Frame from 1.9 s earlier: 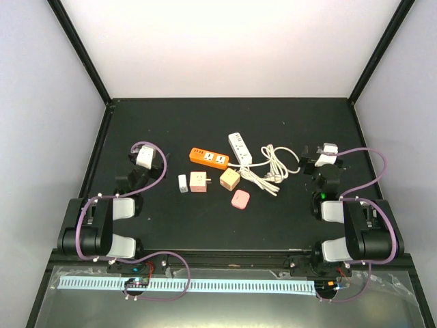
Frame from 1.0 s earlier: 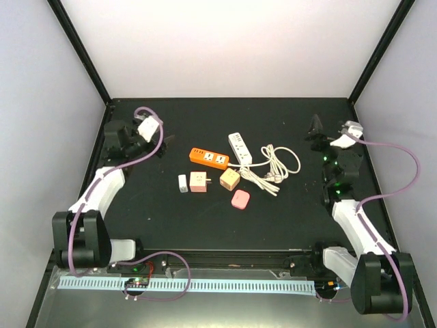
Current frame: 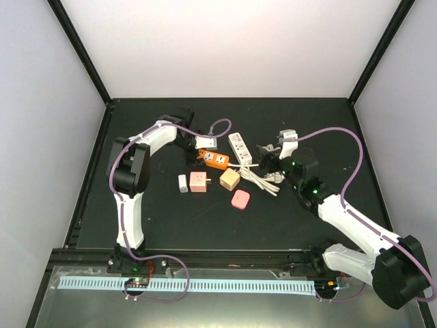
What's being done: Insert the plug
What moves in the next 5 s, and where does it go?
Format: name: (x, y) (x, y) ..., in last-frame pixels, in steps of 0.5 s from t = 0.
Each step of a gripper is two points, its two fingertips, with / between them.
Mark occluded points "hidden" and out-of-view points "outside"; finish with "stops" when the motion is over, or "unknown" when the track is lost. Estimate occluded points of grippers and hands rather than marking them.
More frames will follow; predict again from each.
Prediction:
orange power strip: (209, 159) (209, 161) (208, 163) (223, 154) (240, 158) (264, 155) (234, 205) (206, 221) (201, 219) (202, 215) (203, 212)
white power strip: (240, 148) (240, 148) (240, 148) (240, 148) hidden hidden (240, 148) (240, 148) (240, 148) (243, 144) (246, 140)
left gripper: (203, 147)/(198, 165) (205, 152)/(201, 168) (204, 154)/(202, 170) (219, 146)/(218, 162) (236, 150)/(235, 167) (259, 146)/(259, 164) (232, 195)/(226, 211) (205, 212)/(199, 227) (199, 210)/(195, 226) (199, 207)/(197, 223) (200, 204)/(199, 220)
right gripper: (257, 145)/(277, 141) (261, 147)/(280, 142) (263, 148)/(283, 143) (272, 147)/(292, 143) (283, 144)/(305, 145) (307, 142)/(329, 148) (300, 142)/(321, 147) (273, 166)/(280, 156) (254, 179)/(260, 167) (254, 175)/(258, 163) (257, 168)/(261, 155)

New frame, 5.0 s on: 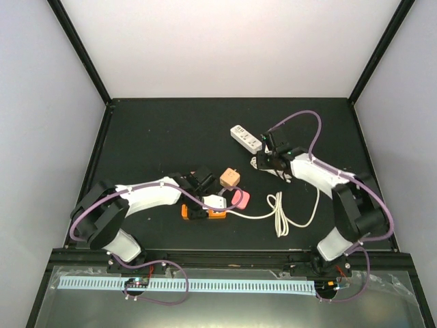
pink cube socket adapter: hidden (199, 182) (199, 182) (199, 182) (199, 182) (199, 182) (199, 182) (203, 179) (212, 173) (214, 170) (215, 169)
flat pink plug: (240, 200) (240, 200) (240, 200) (242, 191) stops
left gripper: (200, 204)/(199, 219) (198, 187)/(197, 206) (178, 180)/(175, 198) (182, 178)/(177, 195) (182, 174)/(182, 191) (194, 172)/(193, 191) (198, 172)/(196, 189) (201, 169)/(202, 185) (206, 163)/(209, 181) (208, 159)/(211, 178) (208, 158)/(211, 178)
right gripper: (257, 167)/(261, 154) (248, 207)/(247, 188) (247, 212)/(244, 193) (247, 203)/(245, 186) (241, 193)/(240, 182) (239, 192)/(239, 182) (241, 190)/(240, 181) (244, 189)/(243, 180) (238, 188)/(240, 177) (226, 189)/(234, 171) (217, 181)/(227, 165)

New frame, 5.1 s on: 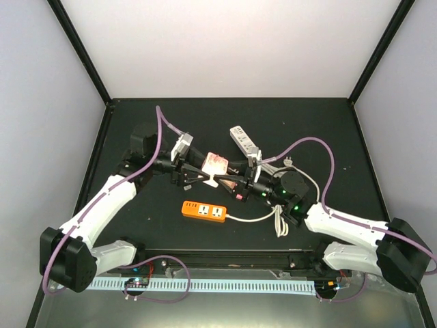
pink cube socket adapter: (214, 169) (214, 171) (213, 177) (212, 180) (211, 180) (213, 171) (214, 157) (212, 155) (215, 161) (210, 174) (209, 174)
left gripper: (208, 159)/(210, 178) (205, 155)/(203, 183) (197, 161)/(197, 193) (207, 164)/(206, 195) (210, 169)/(209, 191) (209, 161)/(210, 183) (206, 149)/(211, 171) (196, 148)/(201, 175) (193, 156)/(196, 188) (202, 162)/(202, 192) (206, 163)/(206, 188)
right gripper: (214, 178)/(225, 163) (215, 176)/(224, 165) (212, 180)/(220, 172) (209, 181)/(217, 174) (209, 181)/(216, 173) (210, 175)/(219, 167) (211, 165)/(222, 160) (207, 159)/(218, 155) (211, 165)/(221, 158) (206, 176)/(215, 168) (205, 177)/(214, 169)

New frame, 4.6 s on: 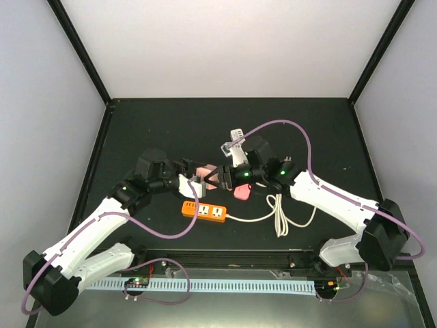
pink cube socket adapter: (208, 177) (209, 174) (229, 169) (252, 169) (263, 173) (267, 175) (265, 180) (244, 191) (208, 208) (204, 216) (205, 217)
left gripper: (205, 164)/(203, 193) (206, 163)/(206, 186) (201, 184)/(196, 202) (196, 200)/(188, 216) (195, 201)/(190, 216) (197, 201)/(194, 215) (197, 205)/(194, 220) (188, 197)/(187, 213) (170, 176)/(173, 192) stops
right gripper: (204, 179)/(213, 170) (205, 176)/(214, 168) (223, 171)/(233, 164) (244, 171)/(254, 164) (254, 175)/(264, 168) (258, 178)/(267, 170) (256, 184)/(265, 175) (234, 195)/(248, 187) (197, 208)/(219, 205) (193, 214)/(216, 211) (194, 215)/(216, 212)

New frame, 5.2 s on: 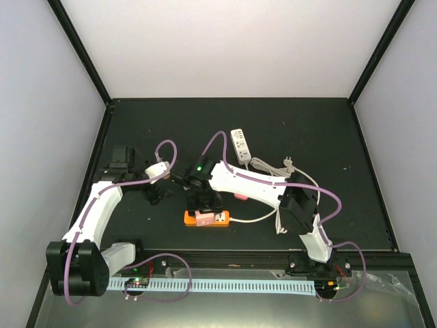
right gripper: (193, 214)/(216, 212) (195, 214)/(218, 212) (195, 213)/(218, 212) (195, 212)/(218, 212) (195, 213)/(218, 216) (195, 213)/(218, 215) (192, 212)/(220, 212) (189, 211)/(221, 209) (198, 192)/(227, 194) (226, 192)/(254, 197) (227, 194)/(252, 198)

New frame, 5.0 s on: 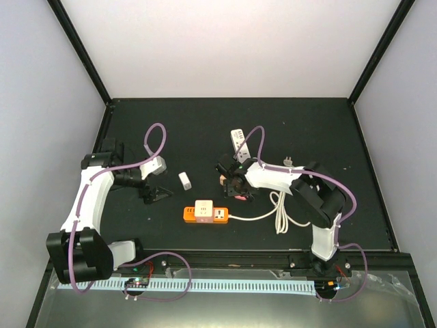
flat pink plug: (242, 191) (239, 193) (227, 184) (209, 182) (207, 182) (205, 182) (206, 183) (207, 187) (207, 187) (206, 188) (205, 189)
left gripper: (168, 172)/(173, 194) (174, 174)/(178, 196) (185, 174)/(189, 197) (206, 168)/(207, 194) (207, 169)/(207, 193) (206, 171)/(206, 192) (208, 171)/(208, 195) (208, 173)/(207, 201) (209, 173)/(206, 207) (206, 178)/(205, 204) (203, 182)/(204, 201)
right gripper: (227, 194)/(251, 198) (228, 195)/(250, 198) (220, 186)/(234, 183) (205, 183)/(211, 176) (203, 183)/(209, 176) (201, 185)/(207, 176) (201, 189)/(204, 177) (209, 192)/(213, 183) (211, 190)/(214, 183) (209, 194)/(214, 184) (207, 197)/(213, 185)

